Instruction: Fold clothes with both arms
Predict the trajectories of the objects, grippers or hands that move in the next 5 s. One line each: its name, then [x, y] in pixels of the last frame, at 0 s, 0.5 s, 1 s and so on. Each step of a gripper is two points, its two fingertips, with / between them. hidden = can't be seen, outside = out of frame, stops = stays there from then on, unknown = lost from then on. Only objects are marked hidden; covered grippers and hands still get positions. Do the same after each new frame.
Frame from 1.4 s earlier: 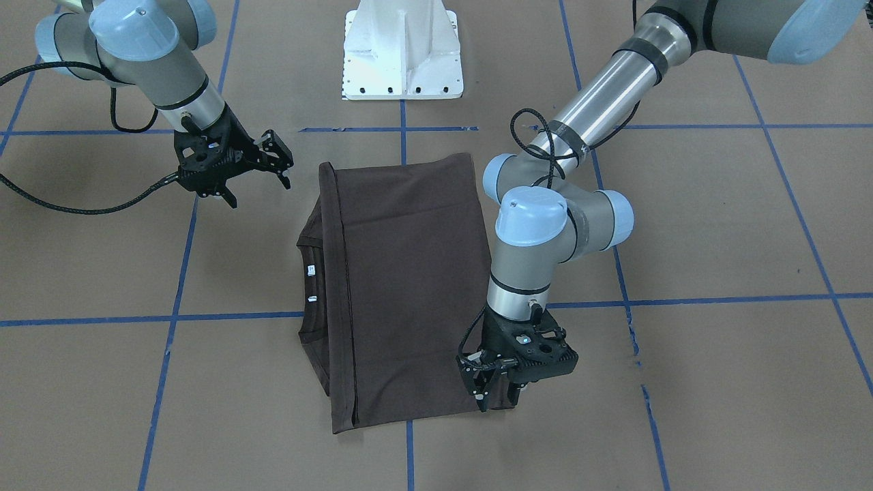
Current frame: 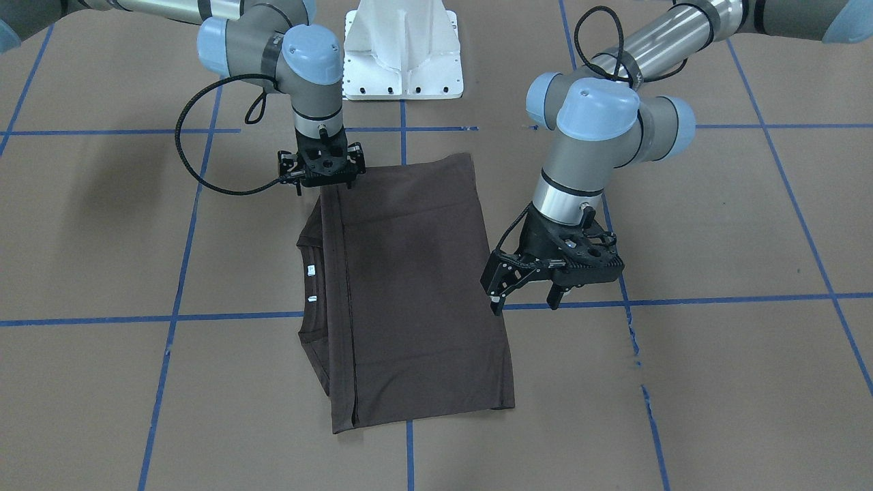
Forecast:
robot's left gripper: [548, 308]/[496, 313] [549, 308]/[497, 313] [548, 308]/[497, 313] [548, 308]/[496, 313] [548, 309]/[496, 313] [547, 308]/[495, 313] [544, 307]/[492, 312] [544, 307]/[492, 311] [529, 277]/[482, 281] [497, 197]/[459, 207] [475, 162]/[443, 177]
robot's right gripper: [347, 187]/[302, 194] [342, 183]/[298, 189] [339, 181]/[295, 186] [334, 181]/[290, 186] [329, 185]/[285, 189] [322, 190]/[277, 193] [300, 197]/[254, 199] [292, 208]/[243, 210] [313, 208]/[262, 215] [320, 200]/[268, 210] [322, 200]/[271, 210]

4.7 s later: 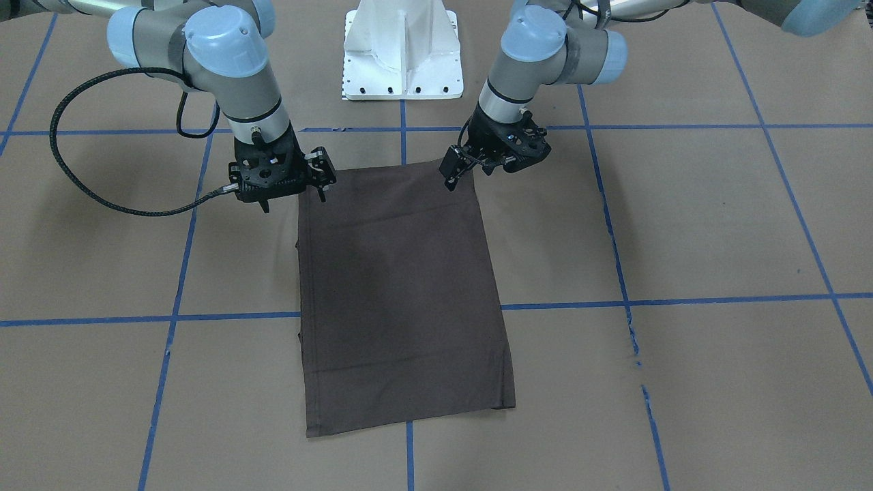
robot's left gripper: [484, 176]/[449, 189] [472, 155]/[441, 171] [471, 155]/[445, 169] [466, 161]/[454, 167] [463, 164]/[460, 165] stops
robot's right gripper: [321, 200]/[270, 210] [322, 200]/[271, 210] [322, 200]/[271, 210] [322, 200]/[270, 210] [321, 201]/[270, 210] [322, 199]/[271, 208] [341, 187]/[293, 189] [351, 181]/[308, 174] [340, 188]/[301, 175] [333, 189]/[294, 175] [331, 188]/[297, 176]

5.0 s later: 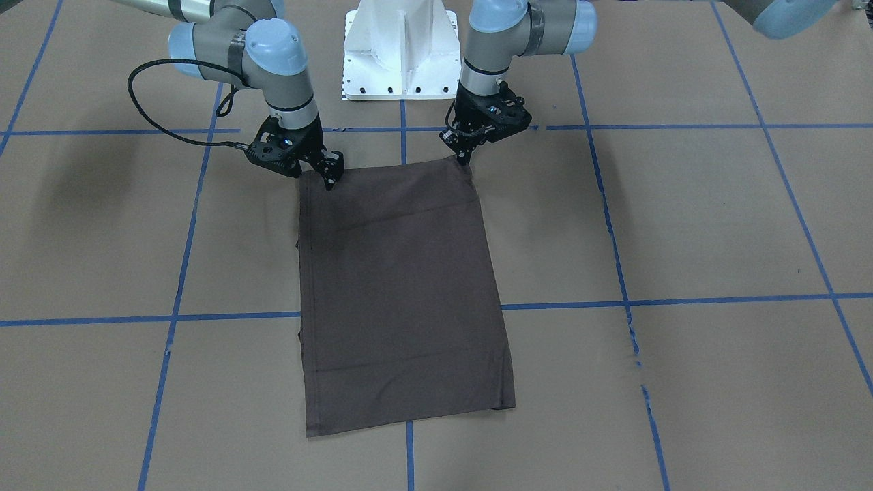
dark brown T-shirt: [401, 296] [401, 295] [401, 295] [404, 286] [408, 273] [408, 266] [408, 259] [408, 262] [407, 287] [407, 312] [405, 324]
robot's left gripper: [462, 164]/[461, 164] [462, 163]/[461, 163] [462, 160]/[461, 161] [462, 156]/[461, 156] [463, 125]/[462, 126] [465, 107]/[464, 107] [462, 118]/[461, 118] [475, 202]/[475, 202] [504, 303]/[503, 304] [503, 329]/[503, 330] [513, 374]/[492, 381]
robot's right gripper: [331, 188]/[297, 176] [325, 187]/[307, 180] [322, 183]/[321, 182] [325, 180]/[324, 180] [320, 151]/[319, 151] [331, 121]/[330, 121] [335, 159]/[334, 158] [333, 241]/[332, 240] [338, 319]/[338, 318] [330, 342]/[329, 341] [318, 362]/[311, 357]

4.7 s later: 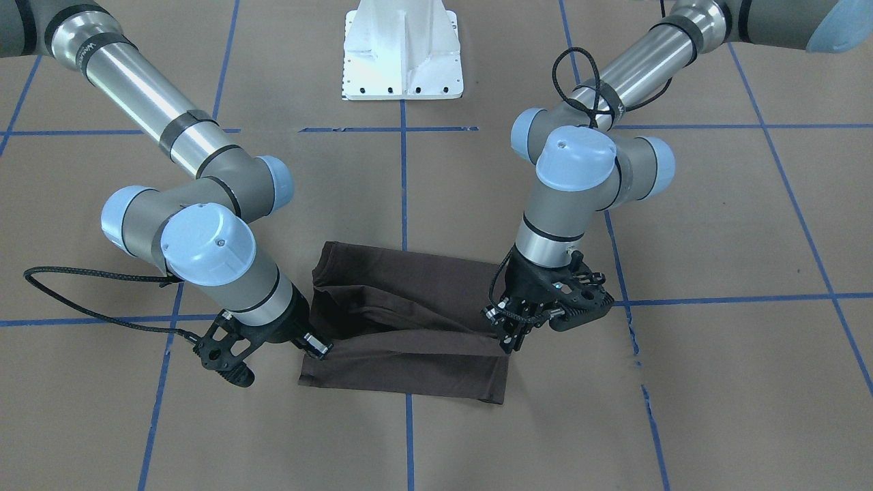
dark brown T-shirt: [406, 323] [404, 325] [402, 326] [402, 326] [402, 326] [402, 326] [402, 326] [396, 329] [391, 332] stops
robot's left gripper: [509, 347]/[506, 348] [523, 380]/[484, 394] [546, 377]/[498, 393] [601, 356]/[553, 363] [612, 353]/[563, 360] [613, 354]/[565, 361] [614, 354]/[566, 361] [613, 354]/[565, 361] [612, 353]/[563, 360] [610, 352]/[561, 359] [659, 357]/[608, 359]
robot's right gripper: [320, 350]/[319, 350] [322, 370]/[303, 356] [339, 371]/[298, 343] [371, 353]/[323, 339] [374, 338]/[326, 326] [375, 328]/[331, 317] [357, 323]/[351, 321] [349, 331]/[347, 330] [325, 355]/[323, 355] [313, 367]/[305, 366] [276, 393]/[223, 385]

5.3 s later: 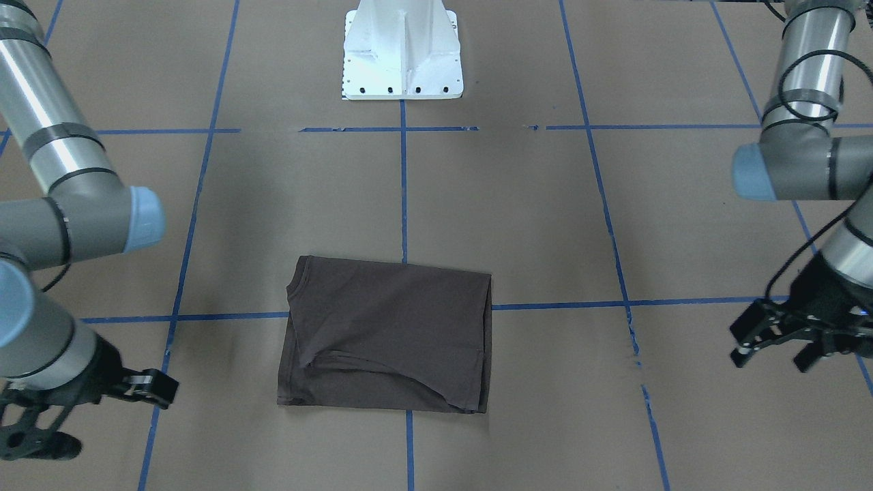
robot's left gripper: [784, 369]/[725, 364] outside outside outside outside outside stops
robot's right gripper: [183, 403]/[120, 398] outside outside outside outside outside outside outside outside stops

